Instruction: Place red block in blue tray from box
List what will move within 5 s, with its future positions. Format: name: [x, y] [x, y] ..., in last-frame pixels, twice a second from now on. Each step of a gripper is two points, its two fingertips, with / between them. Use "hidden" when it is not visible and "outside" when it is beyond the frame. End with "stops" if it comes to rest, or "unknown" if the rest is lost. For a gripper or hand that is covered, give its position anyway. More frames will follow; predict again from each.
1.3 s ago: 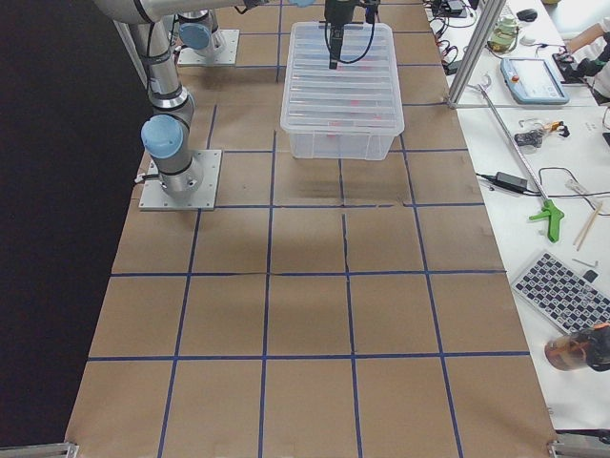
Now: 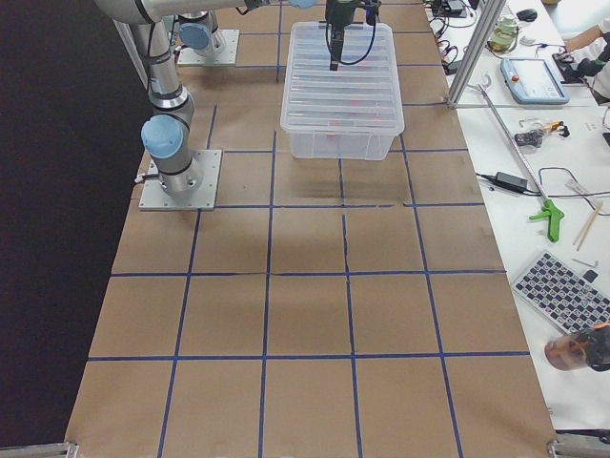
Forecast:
clear plastic box lid: [342, 75] [342, 75] [342, 75] [342, 75] [342, 75] [342, 77] [343, 82] [343, 87] [343, 91] [343, 94] [343, 98]
robot's right gripper: [334, 52]/[333, 71] [338, 64]/[338, 83] [341, 95]/[341, 115] [341, 111]/[341, 131] [335, 123]/[335, 143] [332, 129]/[331, 149] [333, 136]/[333, 155] [333, 143]/[334, 163] [334, 147]/[336, 167] [336, 149]/[339, 168] [333, 156]/[337, 176]

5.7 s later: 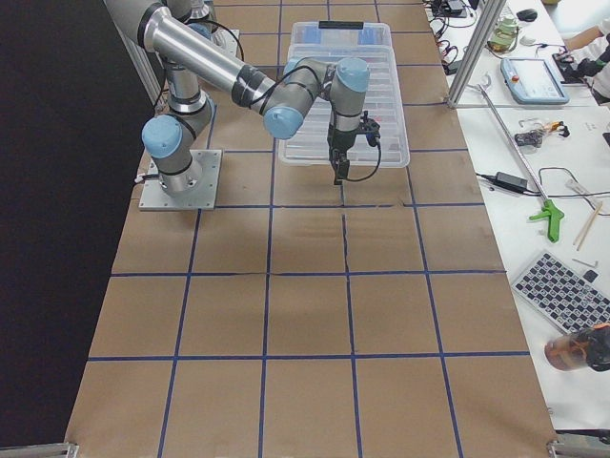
clear plastic box lid: [343, 102] [343, 107] [343, 113] [343, 117] stops
robot's left gripper: outside outside [352, 15]/[330, 14] [353, 40]/[332, 37] [350, 56]/[330, 55] [349, 65]/[329, 64] [347, 71]/[331, 70] [345, 69]/[337, 69] [343, 52]/[335, 52] [345, 18]/[337, 18] outside
robot's right gripper: [333, 165]/[338, 186] [333, 170]/[339, 191] [332, 176]/[337, 197] [331, 180]/[335, 203] [335, 176]/[339, 198] [351, 141]/[353, 163] [352, 91]/[352, 110] [344, 61]/[344, 80] [342, 58]/[341, 77] [342, 59]/[341, 78] [343, 64]/[342, 83]

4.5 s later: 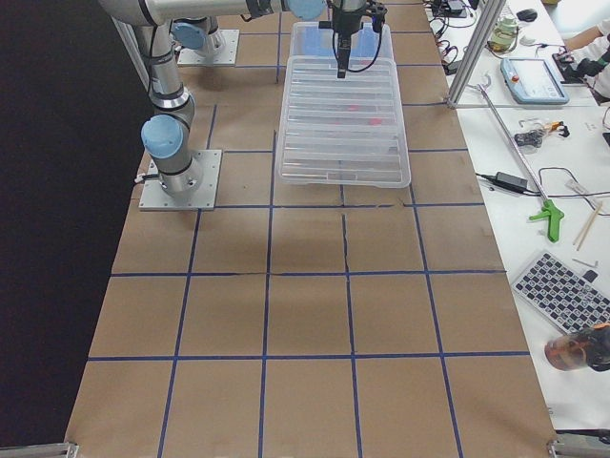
clear plastic box lid: [343, 118] [343, 118] [343, 118] [343, 118] [343, 118] [343, 118] [343, 118] [343, 117] [342, 114] [342, 107] [342, 100]
robot's left gripper: [345, 16]/[337, 16] outside [345, 15]/[337, 14] [342, 33]/[335, 32] [344, 39]/[334, 39] [350, 25]/[331, 26] outside outside outside outside outside
robot's right gripper: [342, 59]/[341, 78] [344, 65]/[343, 84] [350, 83]/[349, 103] [353, 115]/[352, 137] [355, 155]/[354, 179] [346, 189]/[345, 213] [338, 194]/[336, 219] [335, 189]/[333, 214] [330, 183]/[327, 208] [329, 174]/[328, 198] [331, 166]/[330, 190]

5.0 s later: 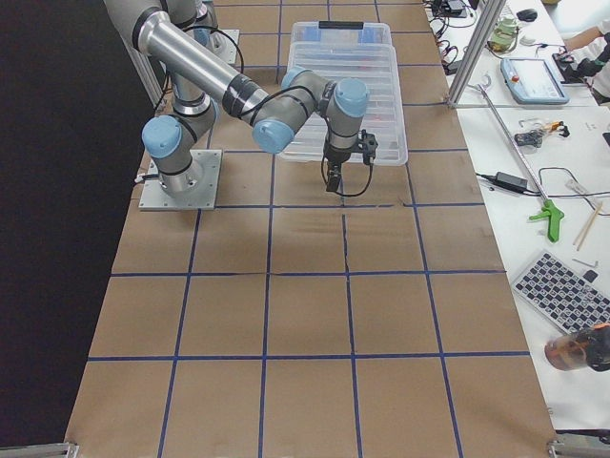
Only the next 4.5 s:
clear plastic box lid: [342, 99] [342, 93] [341, 88] [341, 84] [341, 80] stops
robot's right gripper: [331, 165]/[330, 190] [331, 156]/[331, 179] [330, 151]/[330, 175] [330, 145]/[330, 169] [330, 140]/[330, 163] [330, 137]/[330, 160] [333, 133]/[333, 156] [345, 110]/[346, 133] [344, 71]/[343, 92] [338, 58]/[336, 77]

